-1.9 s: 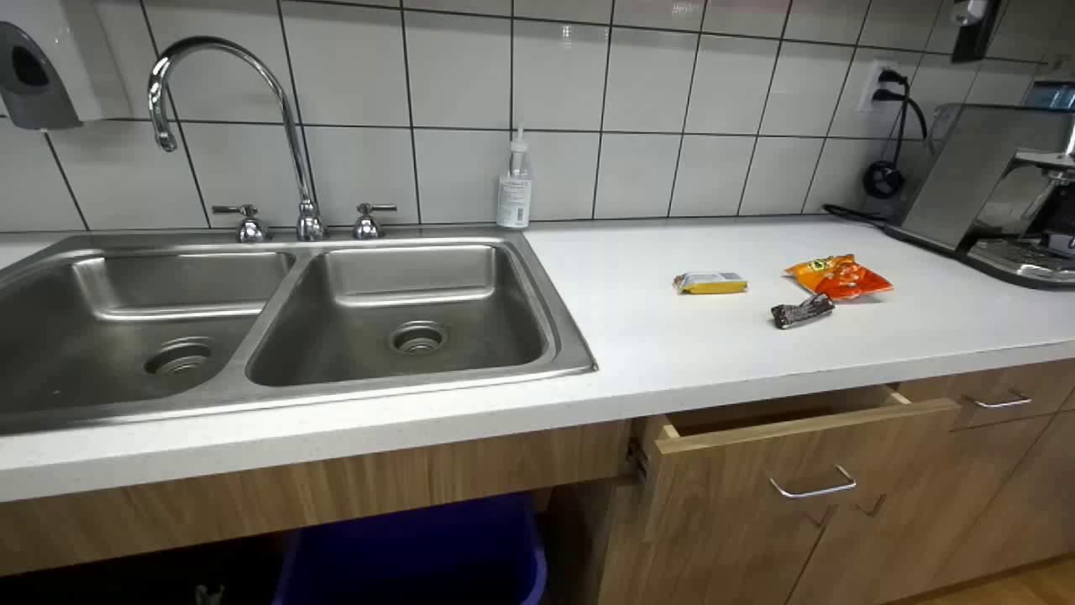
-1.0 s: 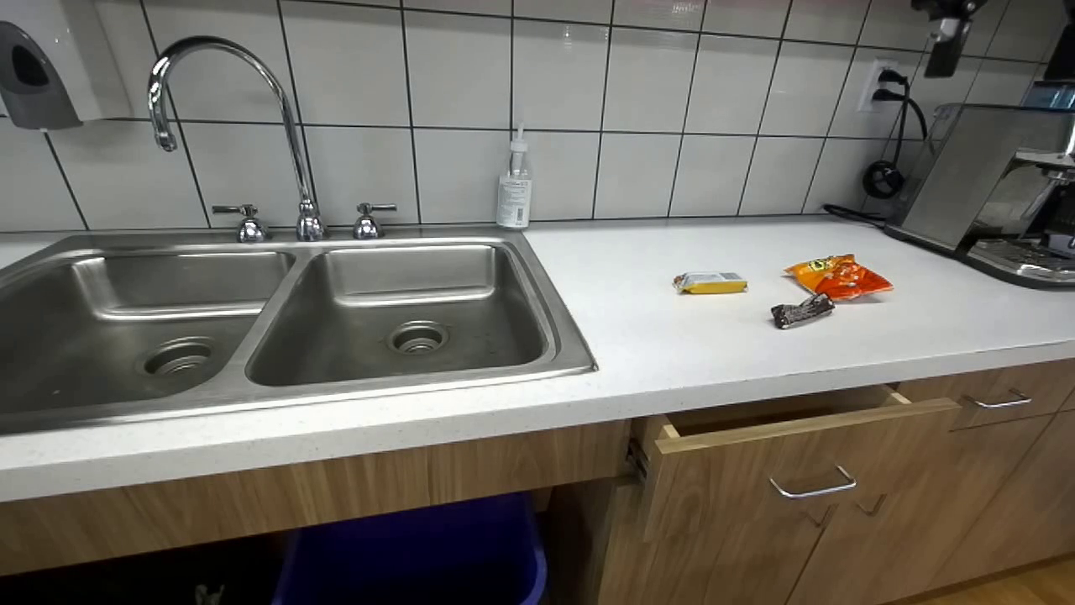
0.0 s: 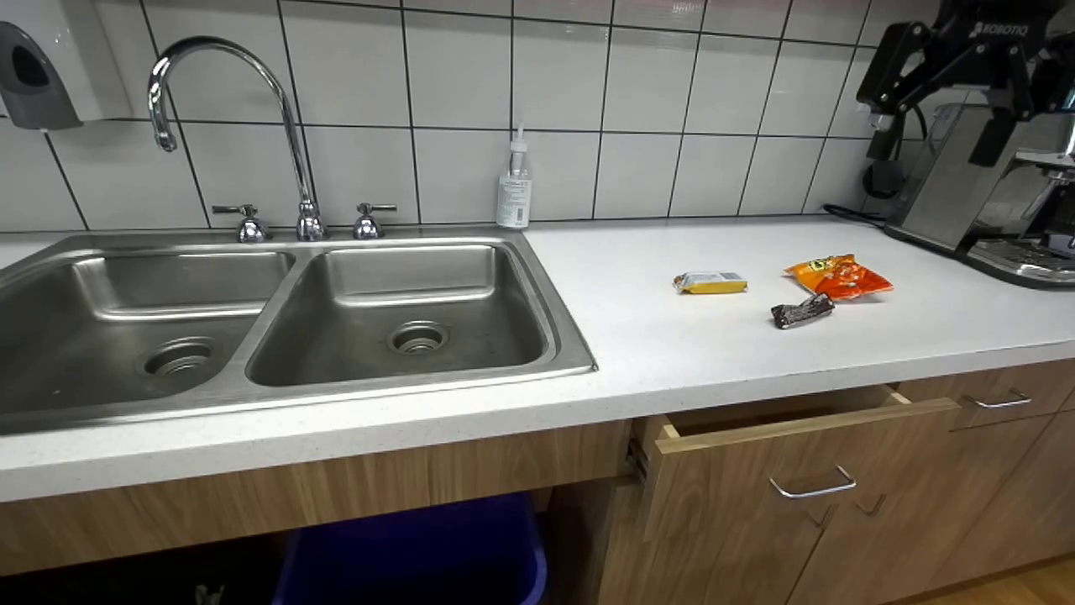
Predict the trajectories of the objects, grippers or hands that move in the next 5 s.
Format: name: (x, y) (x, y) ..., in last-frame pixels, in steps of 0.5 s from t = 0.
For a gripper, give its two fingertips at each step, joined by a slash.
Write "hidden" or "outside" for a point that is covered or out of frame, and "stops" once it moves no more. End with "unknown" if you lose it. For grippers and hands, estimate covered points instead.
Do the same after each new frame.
gripper: (974, 164)/(881, 160) (967, 206)/(876, 203) (954, 246)/(867, 244) (938, 271)/(858, 272) (926, 307)/(852, 309) (910, 342)/(842, 347) (900, 363)/(837, 373) (875, 374)/(816, 387) (850, 381)/(793, 394) (836, 386)/(781, 399) (835, 396)/(780, 409)

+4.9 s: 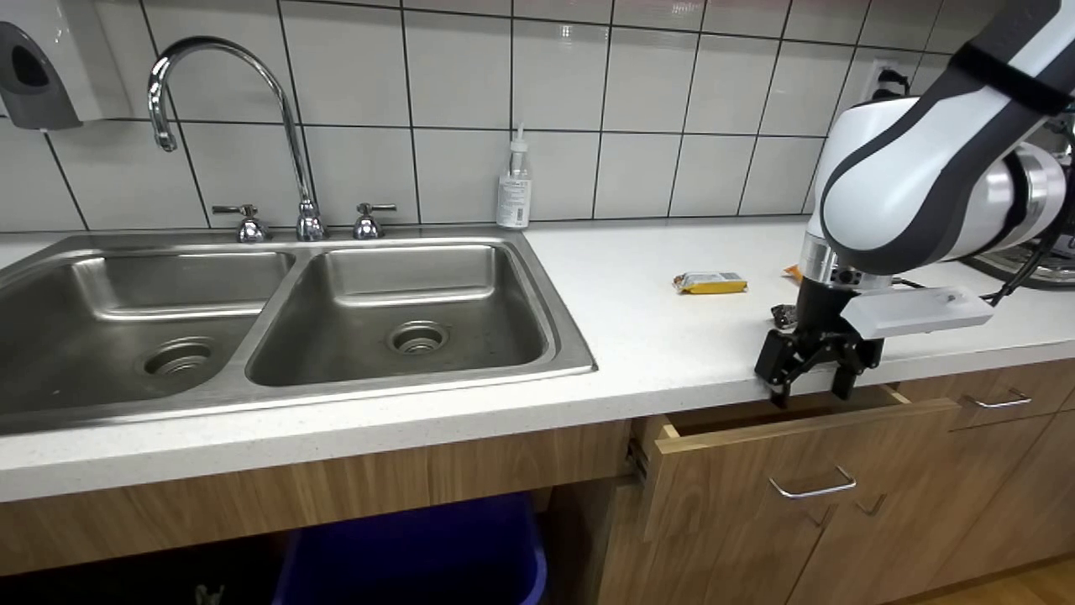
gripper: (835, 396)/(780, 409) (834, 396)/(780, 408) (832, 396)/(777, 408) (829, 395)/(773, 404) (842, 395)/(782, 404) (849, 401)/(789, 409) (857, 410)/(797, 419) (848, 411)/(790, 419) (840, 407)/(782, 415) stops

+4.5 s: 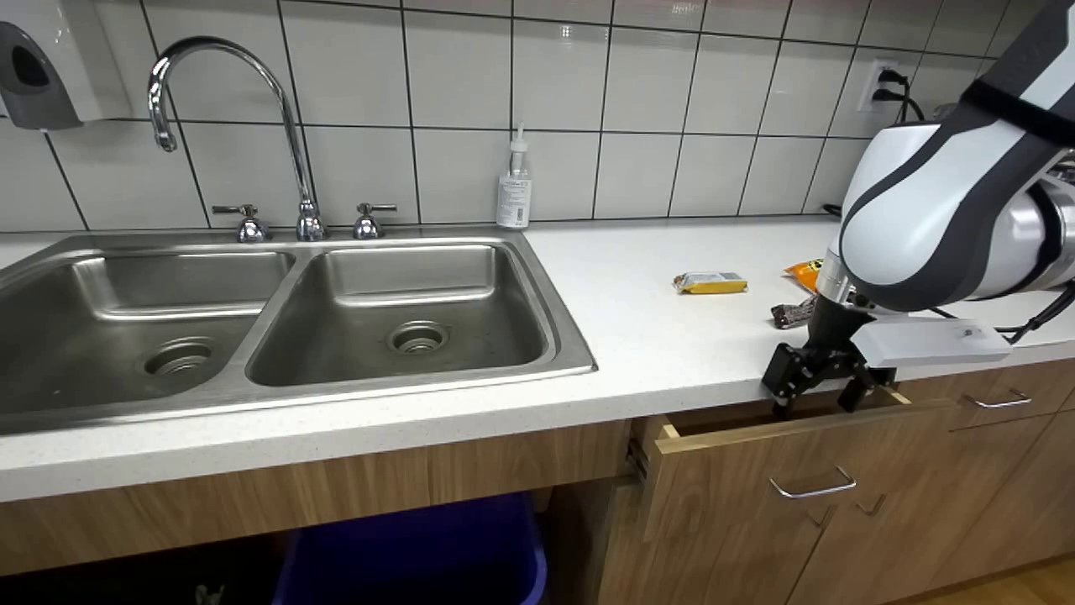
wooden drawer with metal handle: (793, 454) (793, 454) (793, 454) (793, 454) (795, 454) (799, 458) (805, 464) (813, 471) (824, 480) (837, 490) (849, 498)
gripper: (840, 410)/(782, 418) (840, 410)/(782, 418) (838, 410)/(780, 419) (838, 409)/(782, 421) (840, 410)/(785, 423) (846, 415)/(789, 428) (854, 423)/(797, 436) (869, 436)/(809, 450) (886, 453)/(823, 468) (912, 477)/(845, 494) (936, 499)/(866, 517)

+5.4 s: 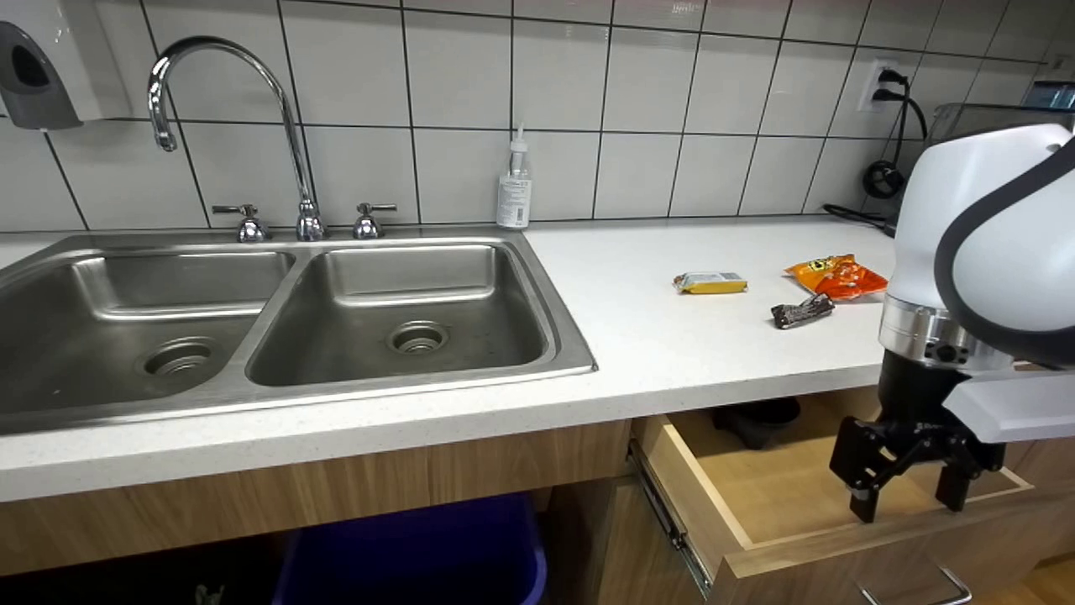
gripper: (941, 503)/(865, 517) (947, 463)/(862, 469) (937, 387)/(851, 389) (908, 310)/(827, 308) (883, 288)/(809, 285) (863, 286)/(795, 279) (849, 290)/(783, 281) (845, 296)/(780, 286) (845, 308)/(780, 298) (842, 313)/(779, 303) (822, 319)/(792, 314)

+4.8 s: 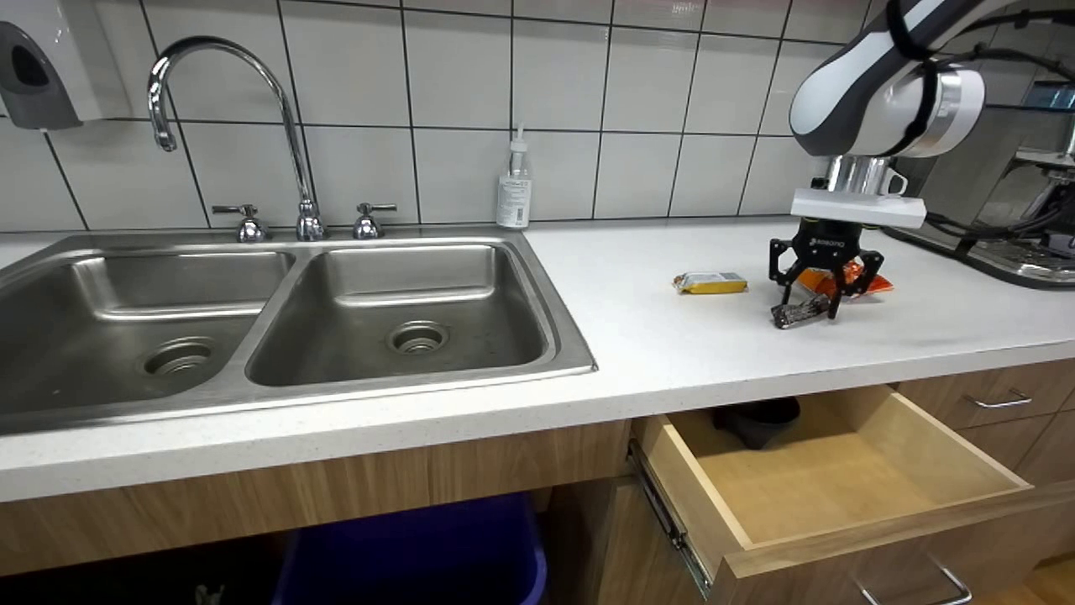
dark brown wrapped candy bar: (801, 311) (802, 305) (804, 300) (810, 300) (827, 314) (856, 340) (901, 386) (940, 425) (952, 440) (937, 453) (900, 477)
gripper: (831, 317)/(785, 310) (812, 318)/(801, 316) (810, 314)/(800, 313) (811, 304)/(801, 303) (828, 316)/(817, 315) (859, 348)/(846, 346) (906, 393)/(891, 390) (950, 434)/(934, 430) (967, 446)/(950, 441) (951, 451)/(935, 447) (930, 446)/(910, 440)

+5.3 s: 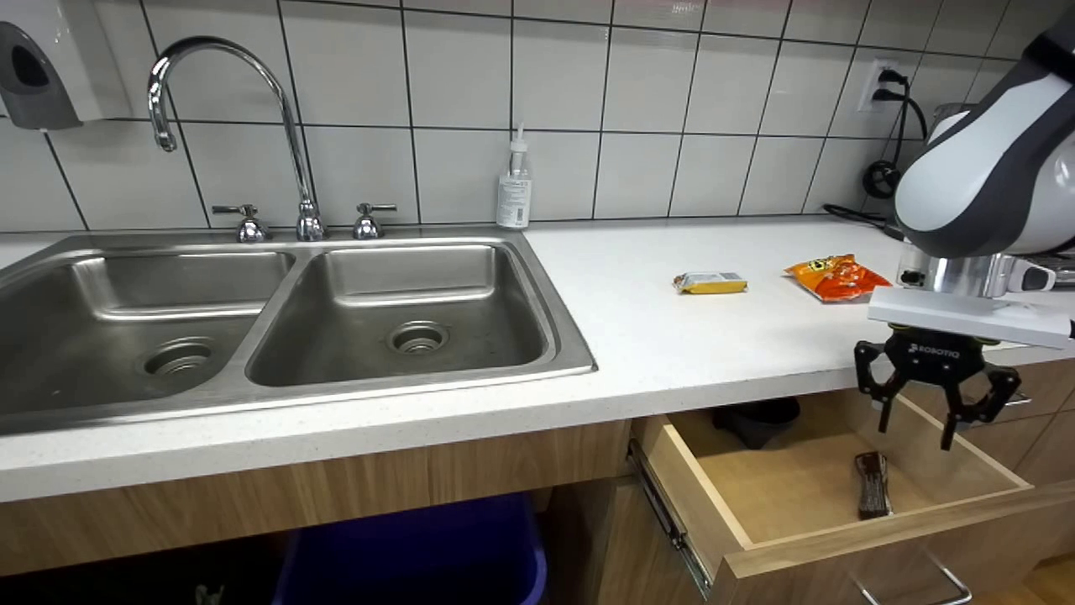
gripper: (941, 445)/(886, 432) (978, 421)/(880, 397) (985, 382)/(884, 357) (943, 335)/(851, 313) (887, 289)/(808, 270) (836, 272)/(767, 256) (803, 265)/(740, 251) (779, 265)/(720, 254) (754, 272)/(700, 261) (741, 282)/(689, 271) (739, 287)/(688, 277)

